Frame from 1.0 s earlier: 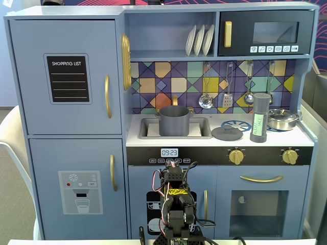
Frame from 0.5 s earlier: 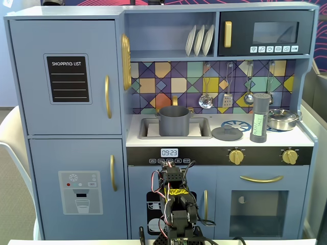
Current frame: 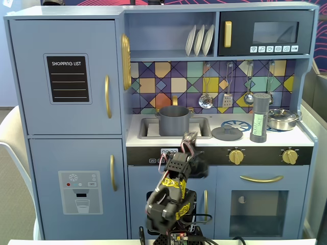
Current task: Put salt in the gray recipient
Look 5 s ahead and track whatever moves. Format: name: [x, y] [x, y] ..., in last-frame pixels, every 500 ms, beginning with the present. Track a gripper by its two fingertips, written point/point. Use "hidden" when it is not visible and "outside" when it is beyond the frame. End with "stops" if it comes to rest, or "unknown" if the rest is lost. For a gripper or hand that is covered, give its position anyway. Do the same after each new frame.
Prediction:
gray salt shaker with green label: [260, 117] [260, 117] [260, 117] [260, 117] [253, 106] [227, 97] [189, 92] [167, 91] [168, 93] [169, 94] [194, 88]
black robot gripper: [195, 161]/[206, 164] [224, 137]/[244, 137] [239, 126]/[261, 125] [251, 120]/[273, 117] [247, 106]/[265, 106] [222, 98]/[236, 96] [184, 95]/[196, 87] [162, 96]/[173, 84] [163, 97]/[174, 86] [164, 99]/[175, 87] [192, 84]/[196, 93]

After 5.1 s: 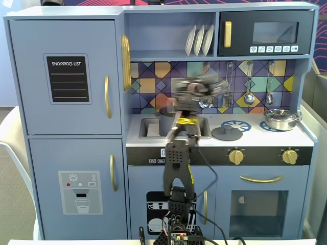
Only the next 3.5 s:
gray salt shaker with green label: [200, 87] [252, 94] [258, 107] [259, 115] stops
black robot gripper: [199, 80]/[202, 94] [245, 92]/[261, 94] [251, 105]/[268, 104] [251, 112]/[269, 111] [219, 123]/[233, 122] [178, 135]/[188, 136] [175, 152]/[182, 152] [171, 169]/[175, 169]

